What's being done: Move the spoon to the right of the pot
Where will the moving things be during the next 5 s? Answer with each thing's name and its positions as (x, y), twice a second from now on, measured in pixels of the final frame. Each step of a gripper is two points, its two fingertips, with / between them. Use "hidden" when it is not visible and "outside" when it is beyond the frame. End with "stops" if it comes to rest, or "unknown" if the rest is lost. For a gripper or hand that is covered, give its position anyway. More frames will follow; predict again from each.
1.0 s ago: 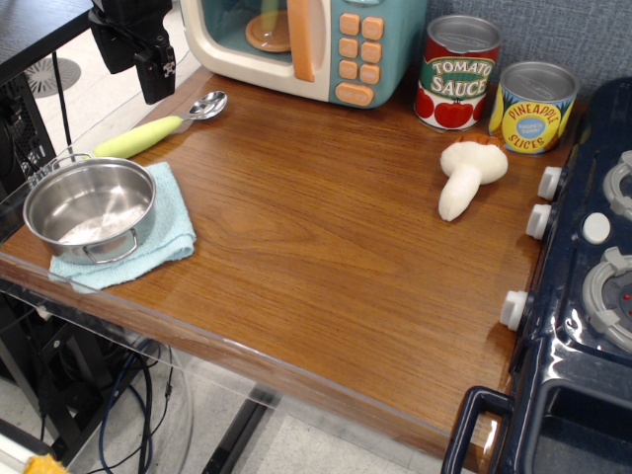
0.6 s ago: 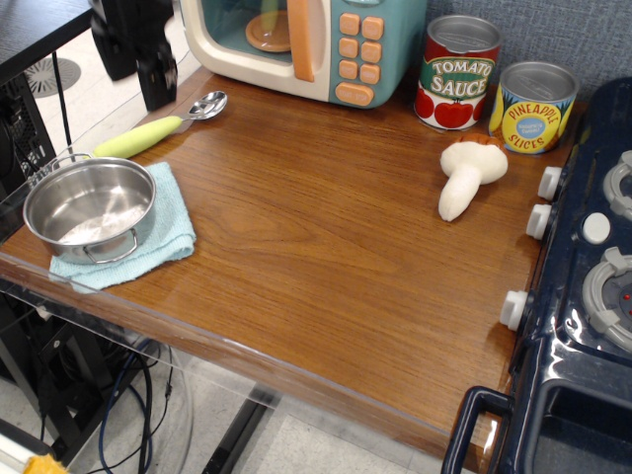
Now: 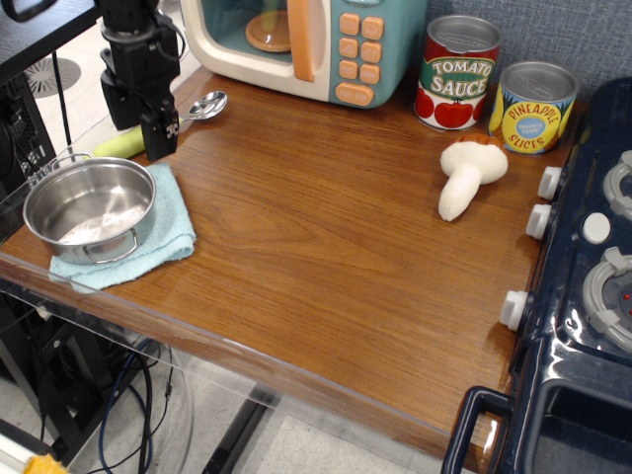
spoon with green handle: (157, 129) (157, 129) (157, 129) (158, 122) (158, 68) (203, 72) (254, 126) (303, 216) (315, 287) (311, 304) (309, 314)
black robot gripper: (125, 126)/(161, 156) (132, 126)/(163, 151) (144, 131)/(161, 146) (145, 122)/(163, 138) (147, 65)/(166, 83) (191, 74)/(206, 91) (237, 130)/(245, 151) (285, 232)/(275, 256) (298, 307)/(278, 334) (294, 317)/(278, 342) (290, 316)/(275, 339)

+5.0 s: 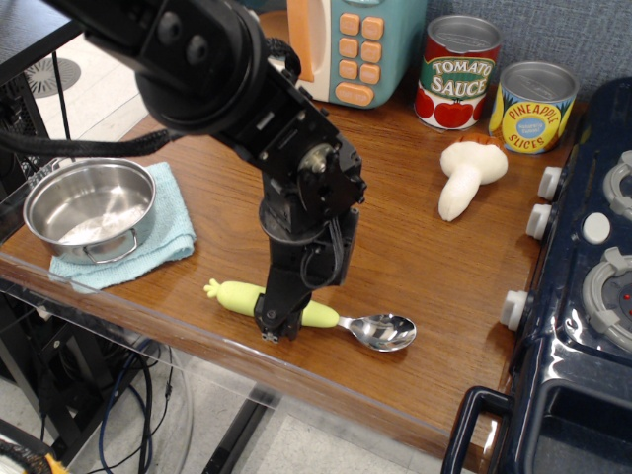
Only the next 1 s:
black robot gripper: (290, 316)/(275, 339) (286, 268)/(269, 281) (282, 219)/(264, 224)

